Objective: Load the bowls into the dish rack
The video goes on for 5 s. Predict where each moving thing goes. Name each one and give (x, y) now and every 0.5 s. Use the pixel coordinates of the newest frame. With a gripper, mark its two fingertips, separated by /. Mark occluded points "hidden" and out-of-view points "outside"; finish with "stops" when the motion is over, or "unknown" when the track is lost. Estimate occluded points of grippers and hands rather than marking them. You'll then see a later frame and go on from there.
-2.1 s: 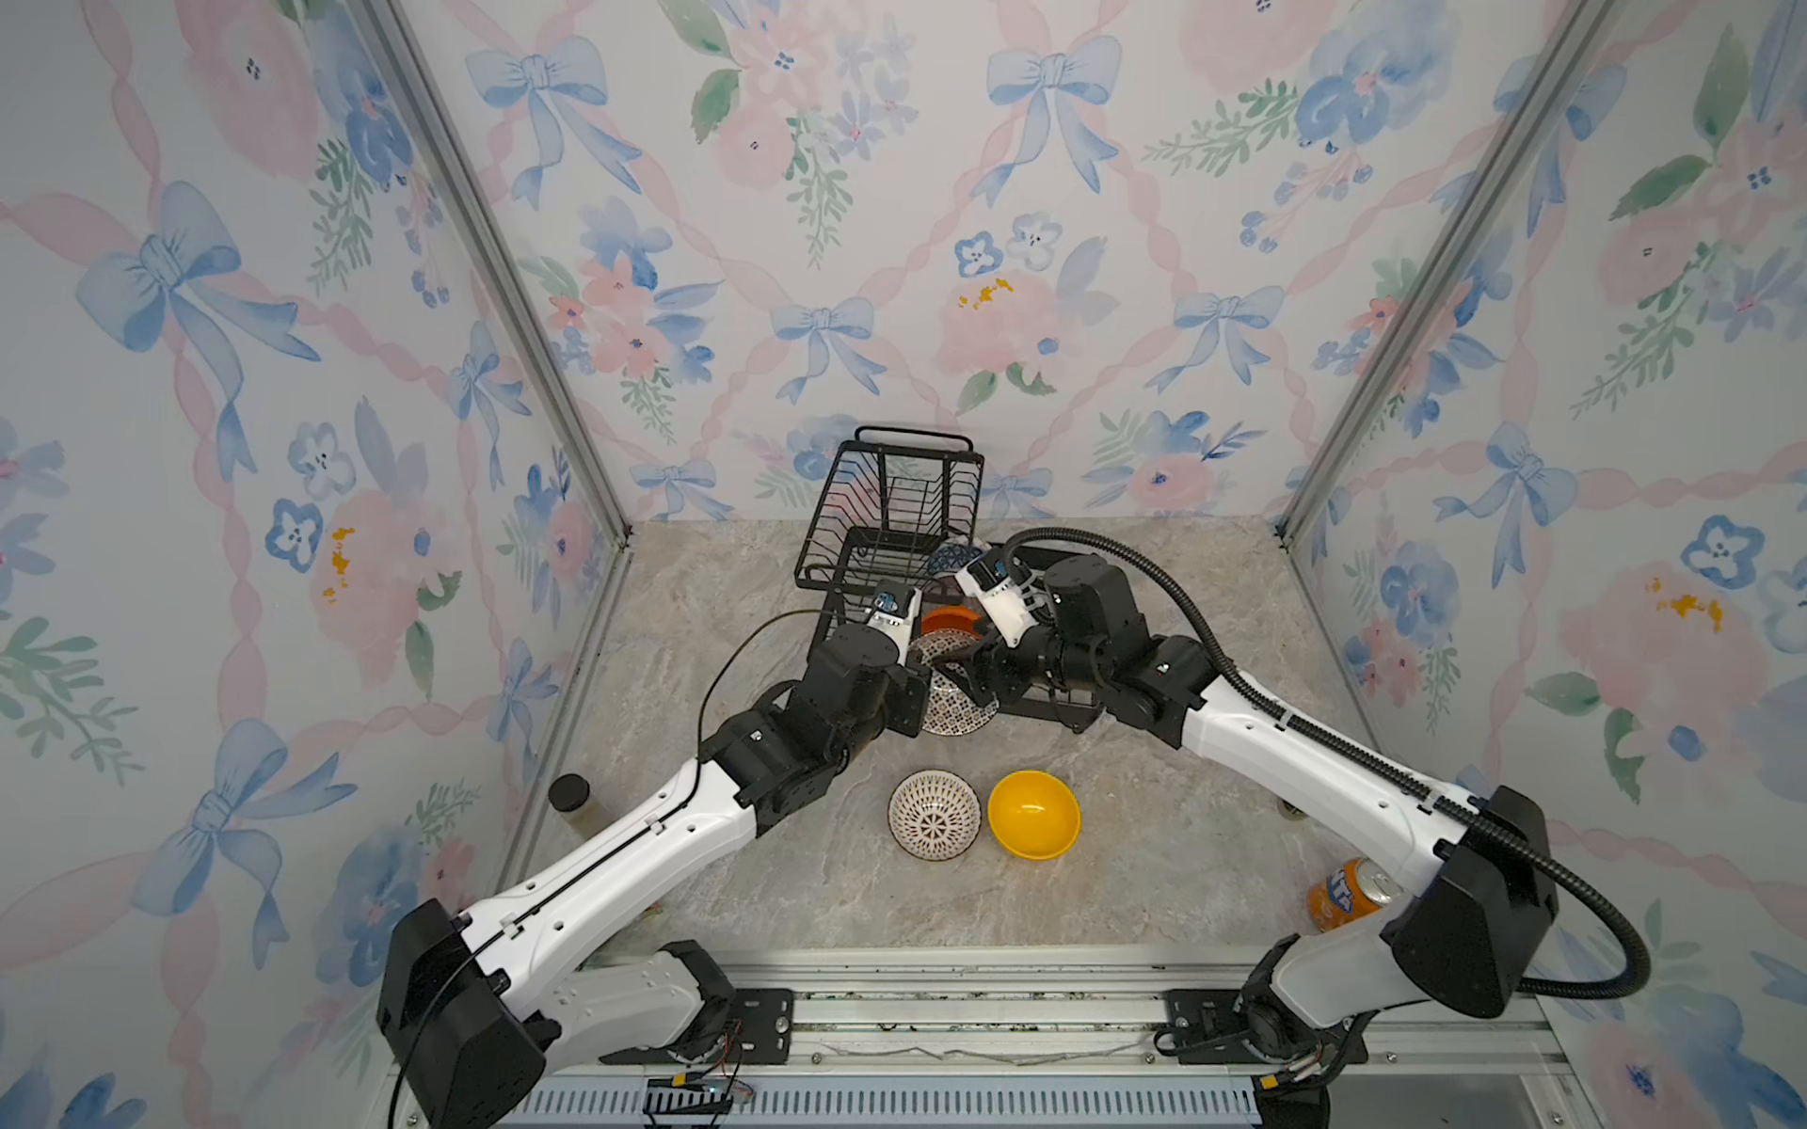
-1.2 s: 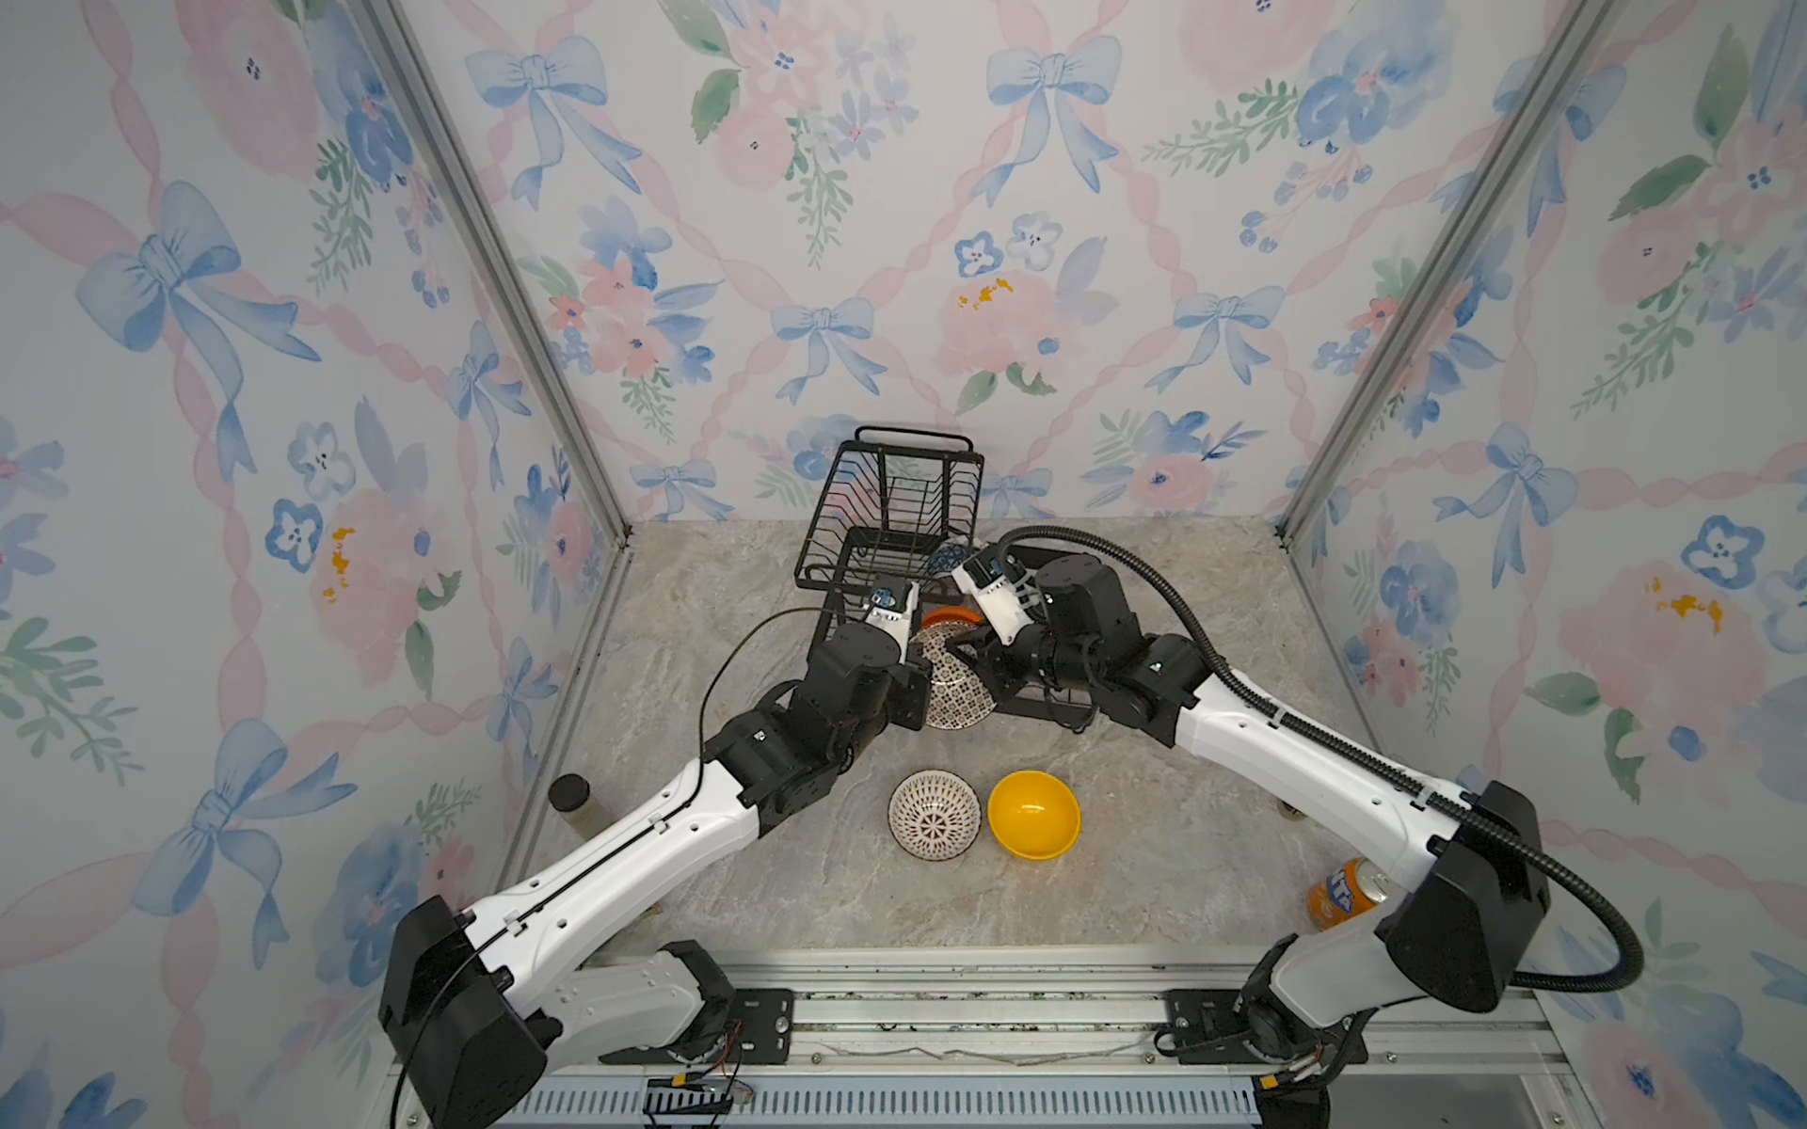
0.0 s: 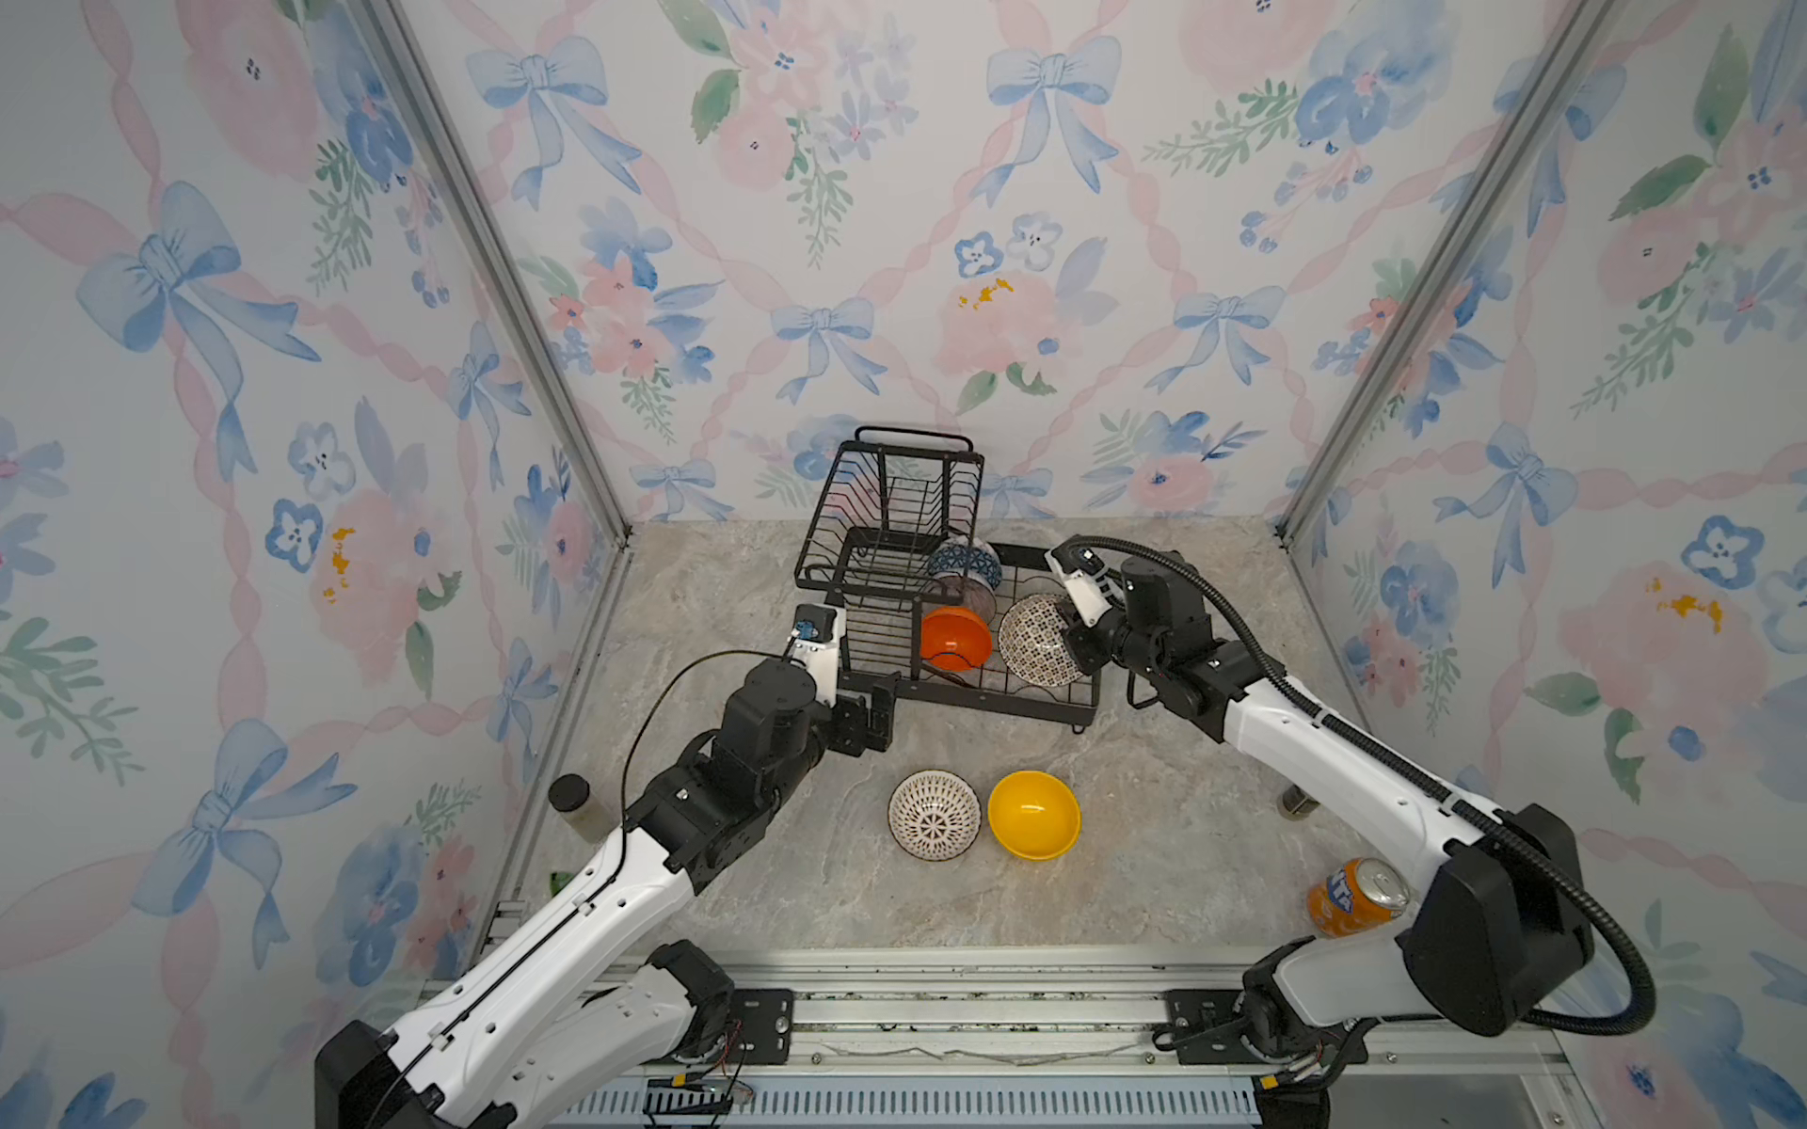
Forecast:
brown patterned bowl: (1039, 644) (1048, 596) (1050, 573) hidden hidden hidden hidden hidden hidden hidden hidden
left gripper: (887, 697)/(853, 694) (889, 708)/(855, 717) (889, 708)/(855, 717) (889, 709)/(855, 718) (888, 713)/(852, 723) (887, 716)/(850, 728) stops
right gripper: (1062, 627)/(1073, 635) (1056, 593)/(1070, 584) (1049, 575)/(1067, 564) (1044, 572)/(1067, 554) (1042, 570)/(1066, 547) (1039, 568)/(1065, 540) (1037, 567)/(1061, 542) (1036, 567)/(1059, 545) (1035, 567)/(1059, 544) (1034, 567)/(1060, 541) (1035, 566)/(1077, 529)

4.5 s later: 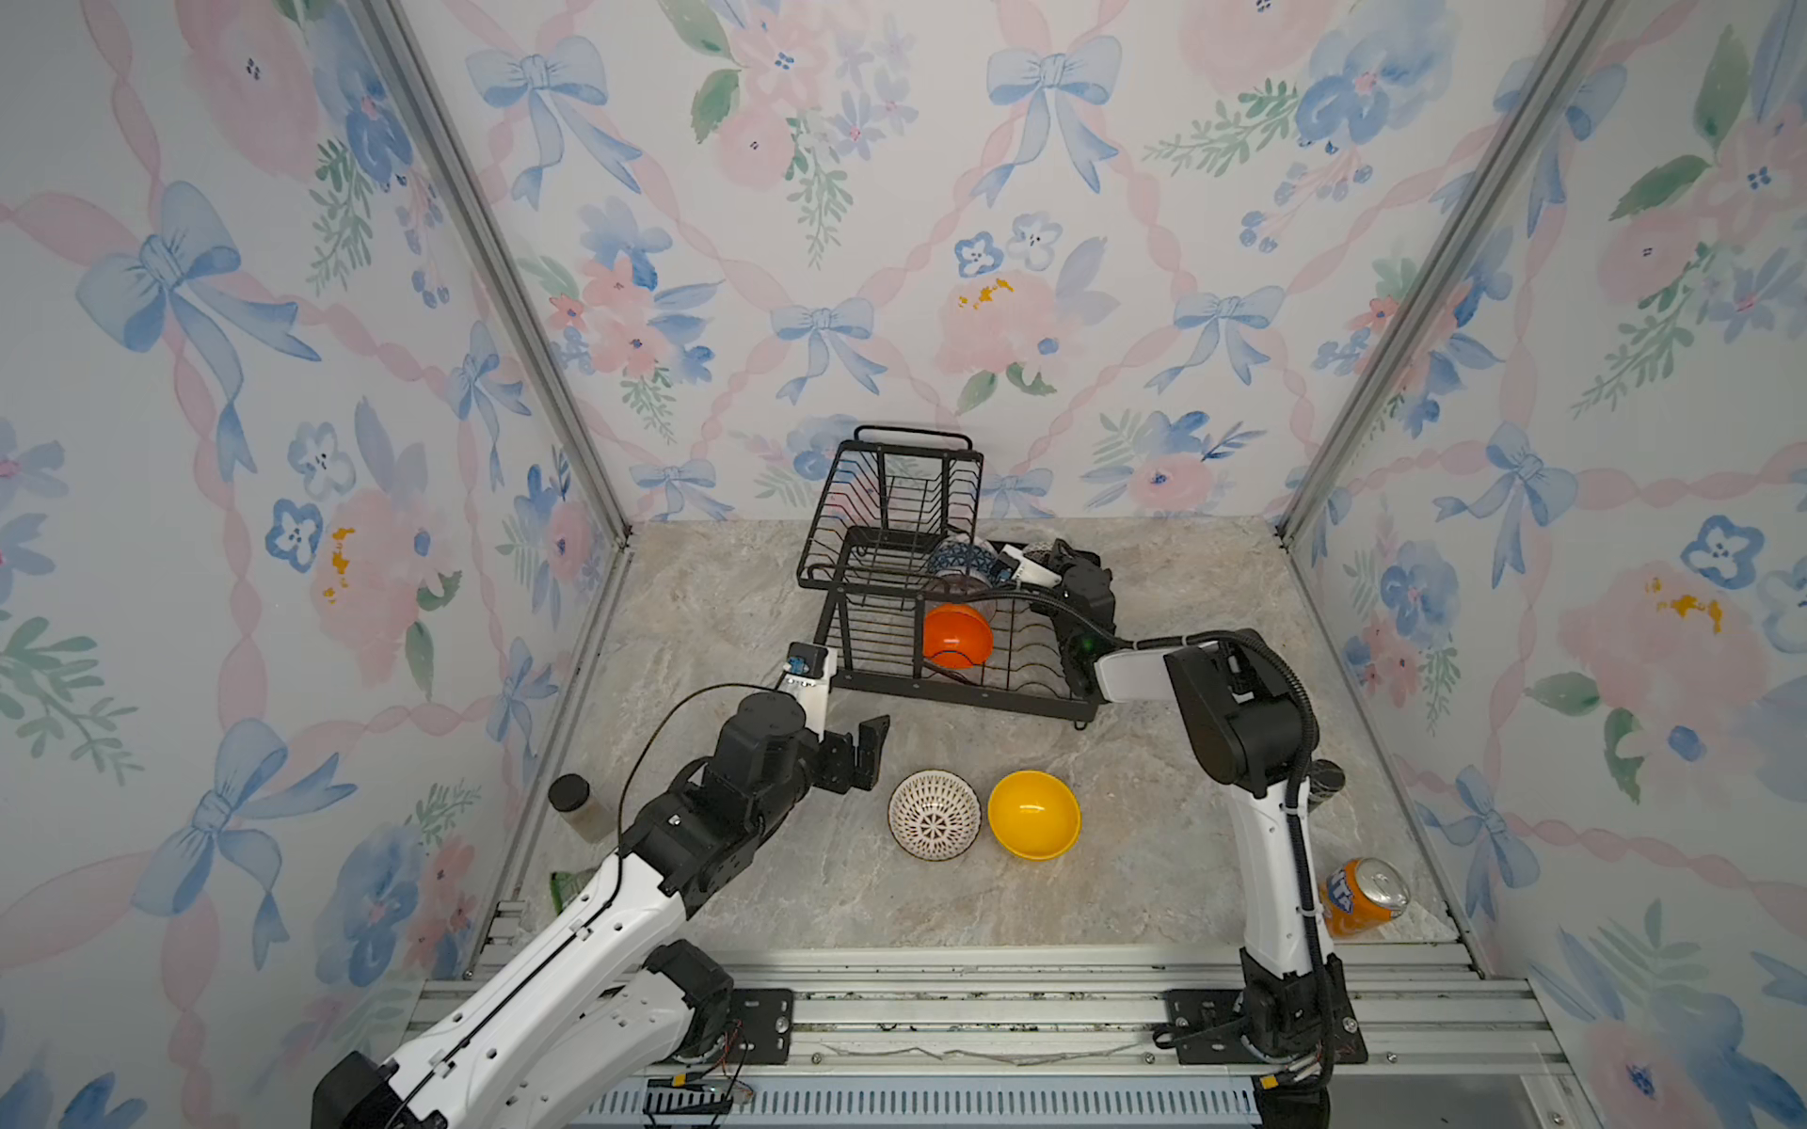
white lattice bowl: (935, 813) (935, 813) (935, 813) (935, 813) (935, 813) (935, 813) (935, 813) (935, 813) (939, 808) (928, 802) (919, 758)
left gripper: (884, 720)/(847, 731) (884, 726)/(846, 737) (884, 736)/(844, 747) (887, 759)/(850, 767) (892, 782)/(857, 785) (912, 794)/(878, 794) (924, 797)/(894, 798) (919, 798)/(900, 803) (918, 792)/(905, 800) (908, 785)/(897, 791) (896, 750)/(885, 756)
right gripper: (1033, 567)/(1059, 542) (1035, 566)/(1076, 529) (1040, 570)/(1097, 518) (1038, 591)/(1088, 562) (1034, 613)/(1072, 614) (1031, 621)/(1067, 625) (1031, 627)/(1068, 627) (1033, 627)/(1070, 627) (1038, 629)/(1072, 627) (1054, 619)/(1085, 613) (1062, 623)/(1091, 618)

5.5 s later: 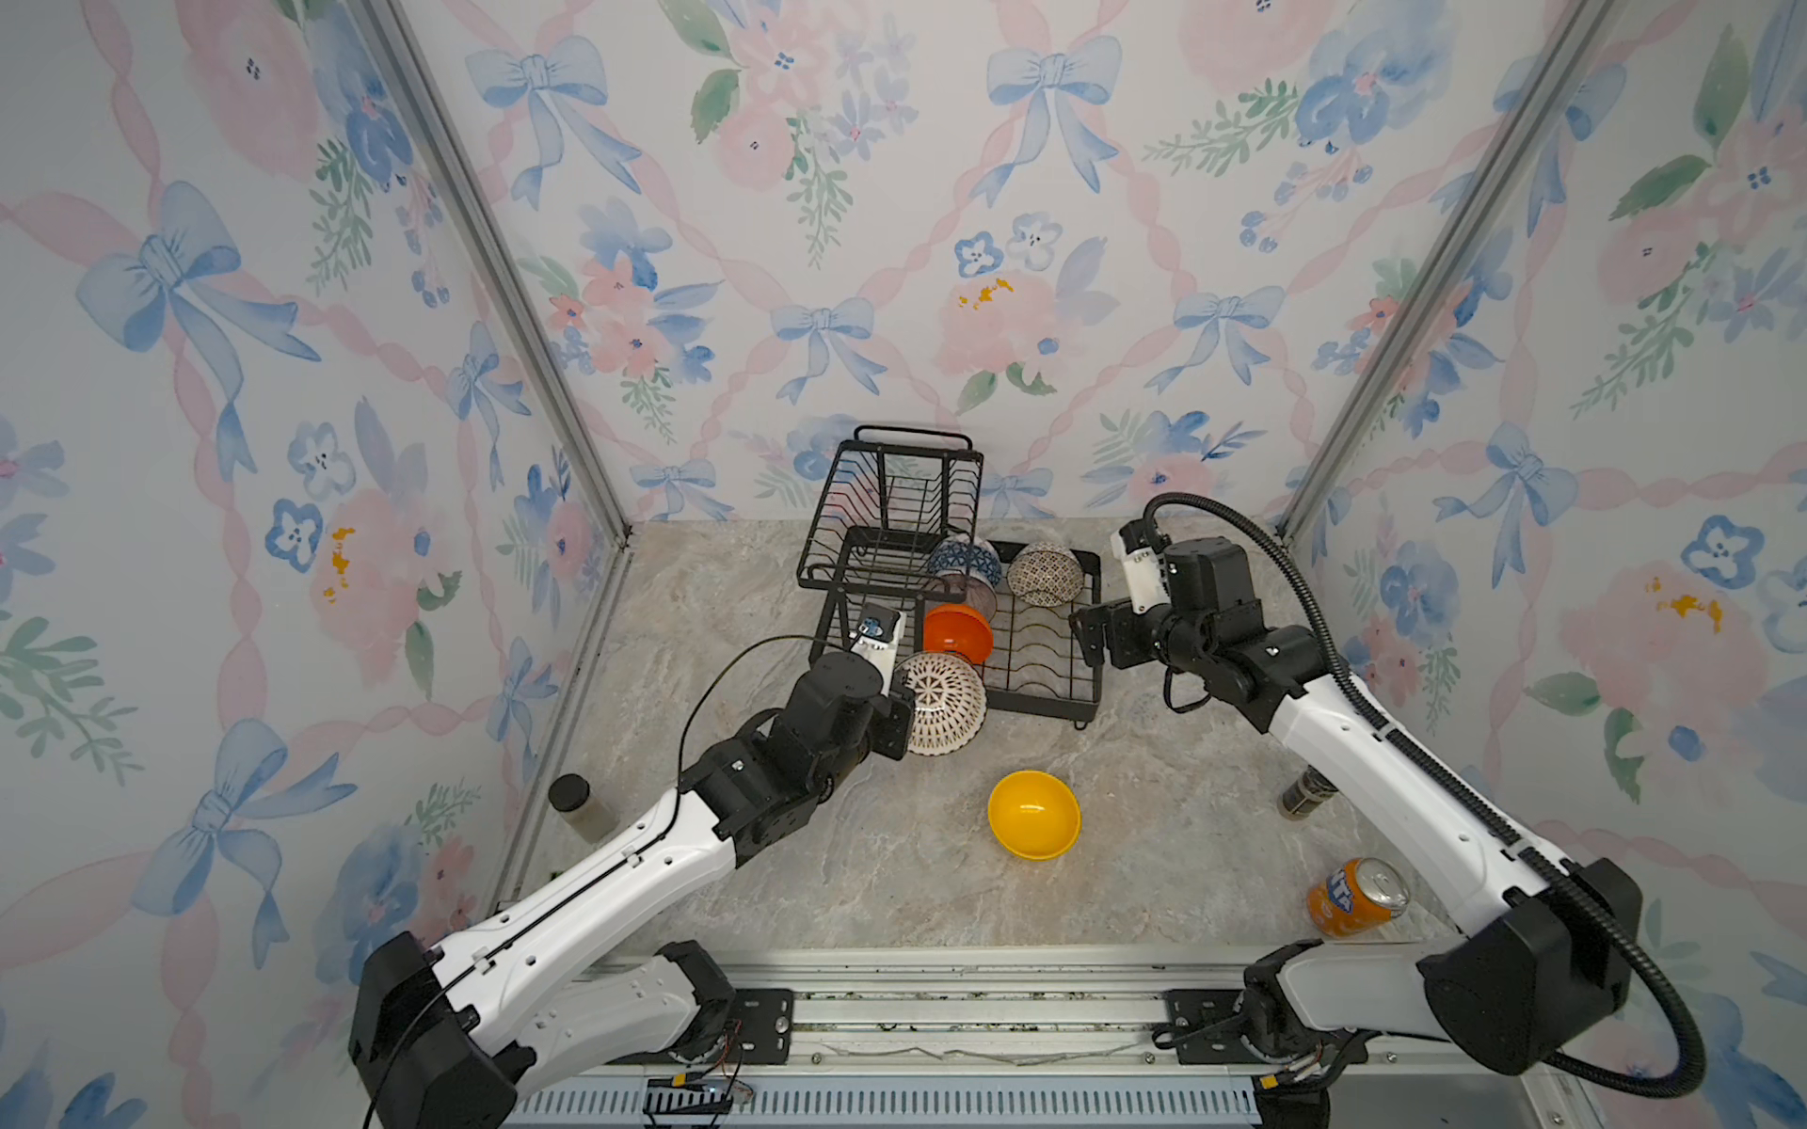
white lattice bowl: (937, 703) (944, 688) (946, 686) (949, 685) (952, 682) (960, 678) (991, 664) (1036, 641) (1050, 627) (1048, 618) (1048, 610)
left gripper: (915, 703)/(903, 708) (924, 685)/(913, 694) (927, 683)/(915, 692) (930, 682)/(918, 691) (932, 679)/(920, 688) (934, 676)/(915, 682) (930, 681)/(902, 678) (909, 686)/(875, 683) (895, 689)/(861, 683) stops
right gripper: (1073, 615)/(1107, 610) (1050, 619)/(1091, 617) (985, 656)/(1028, 657) (959, 660)/(994, 667) (959, 660)/(982, 671) (973, 656)/(987, 667) (1011, 645)/(1025, 657) (1059, 632)/(1070, 641) (1062, 629)/(1076, 624) (1053, 624)/(1070, 615) (1048, 615)/(1067, 604)

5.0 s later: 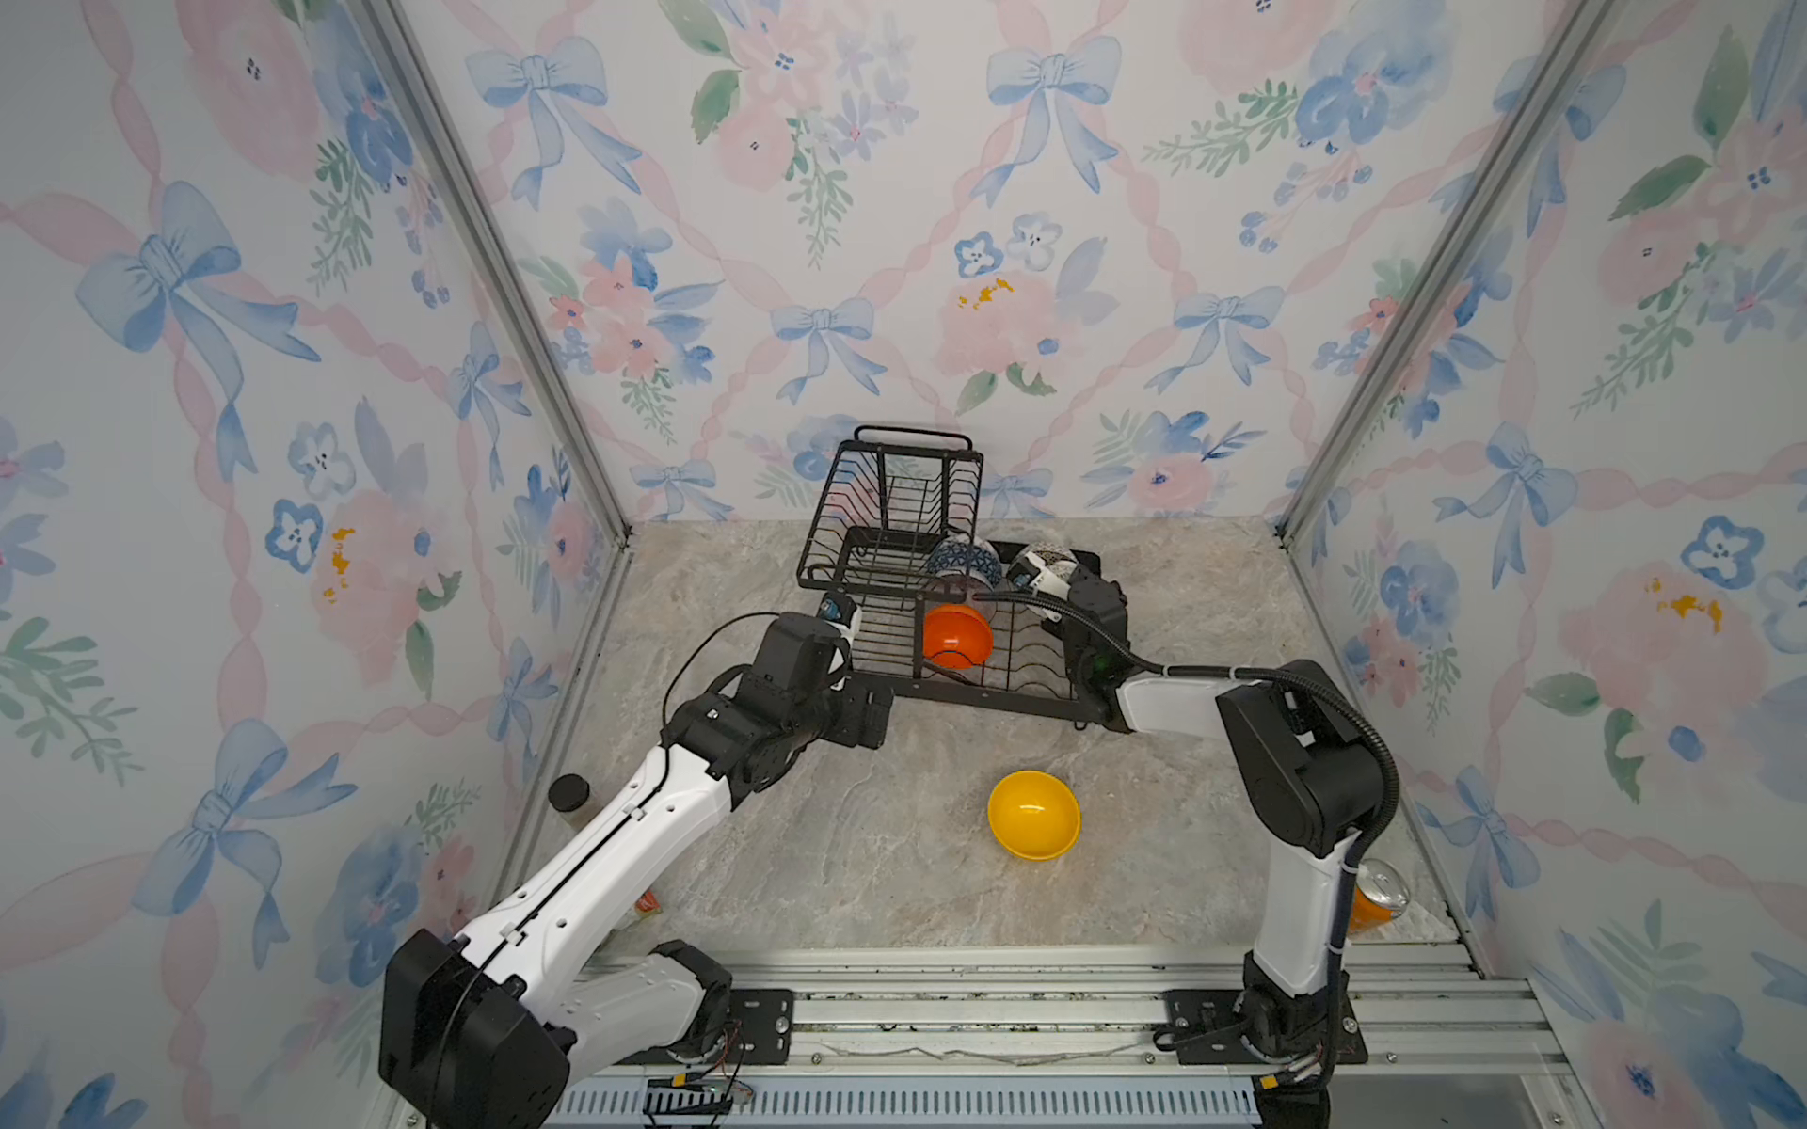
left gripper: (889, 694)/(855, 689) (889, 695)/(855, 689) (887, 697)/(853, 692) (887, 697)/(853, 694) (887, 698)/(853, 695) (887, 700)/(853, 697) (884, 703)/(850, 700) (881, 706)/(847, 704) (879, 710)/(845, 707) (890, 728)/(854, 724) (928, 760)/(892, 751)

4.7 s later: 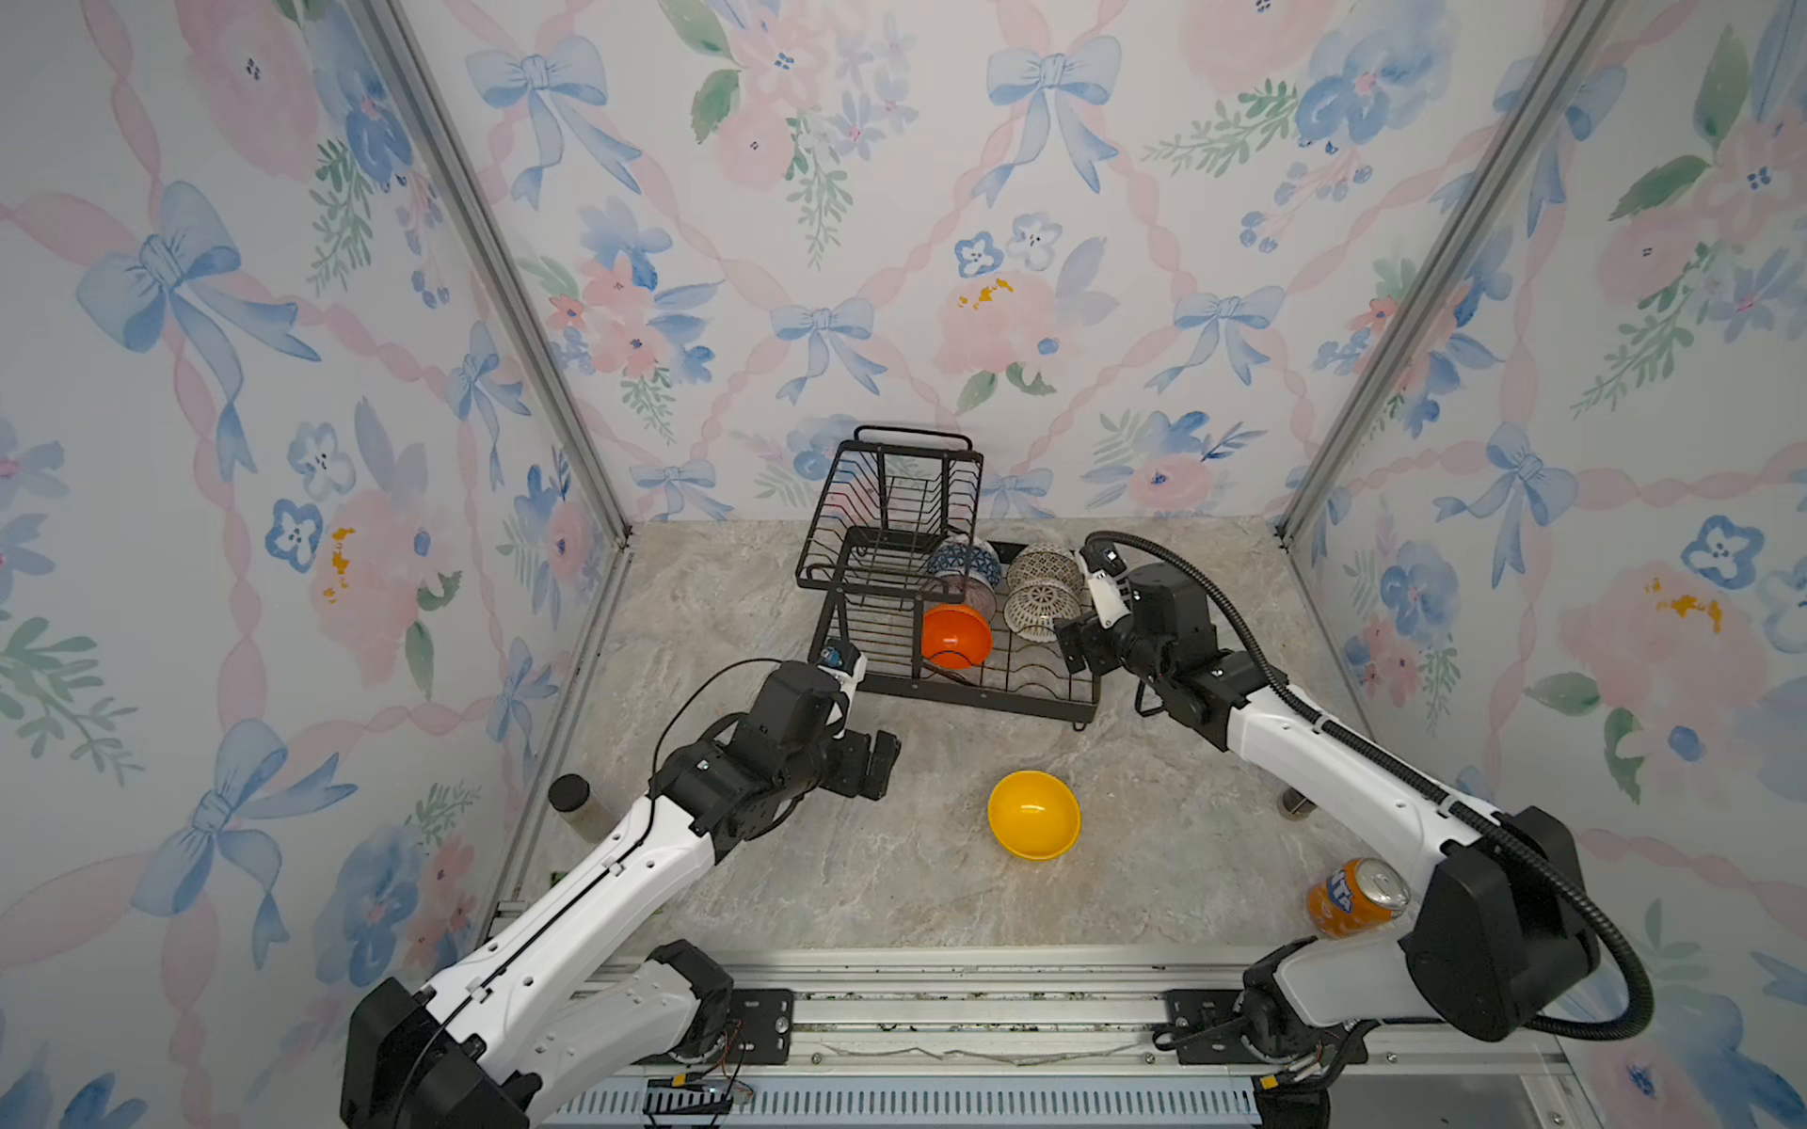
yellow bowl: (1033, 816) (1033, 816) (1033, 816) (1033, 816) (1033, 816) (1033, 816) (1033, 816) (1029, 822) (1021, 811) (997, 762) (975, 723)
left gripper: (898, 739)/(861, 734) (949, 773)/(912, 762) (996, 796)/(964, 781) (1034, 804)/(1003, 788) (1035, 804)/(1004, 790) (1036, 804)/(1005, 793) (1026, 802)/(1005, 799) (1018, 799)/(1003, 804) (1007, 785)/(993, 793) (981, 748)/(967, 755) (960, 717)/(946, 723)

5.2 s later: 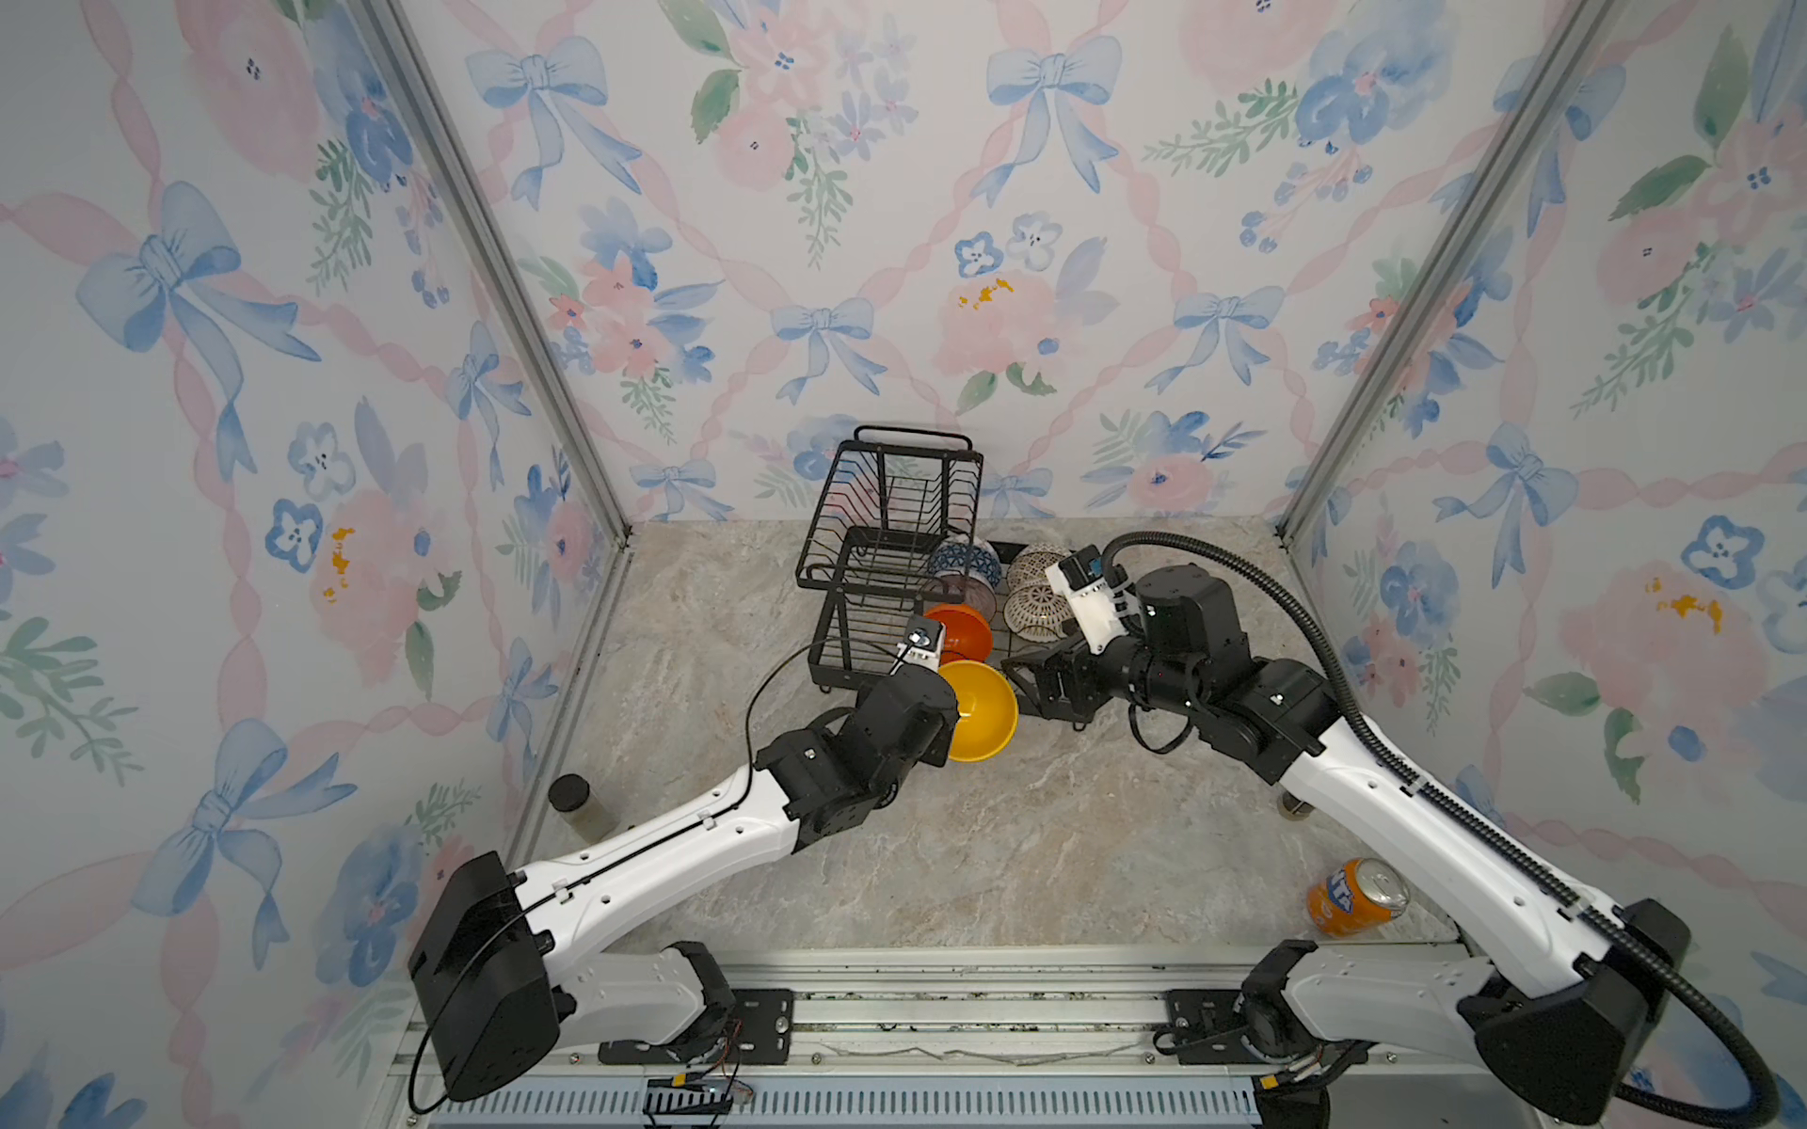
yellow bowl: (968, 711) (966, 700) (970, 694) (973, 690) (976, 690) (994, 690) (1029, 662) (1047, 637) stops
left gripper: (954, 708)/(940, 714) (949, 700)/(935, 706) (951, 696)/(939, 702) (954, 694)/(940, 700) (966, 694)/(940, 697) (962, 698)/(928, 693) (927, 692)/(893, 685) (909, 677)/(875, 671) (908, 663)/(875, 660) stops
right gripper: (1008, 669)/(1050, 666) (971, 683)/(1008, 680) (971, 675)/(998, 680) (976, 669)/(994, 679) (981, 668)/(995, 679) (1003, 667)/(1017, 679) (1040, 651)/(1054, 659) (1051, 643)/(1068, 639) stops

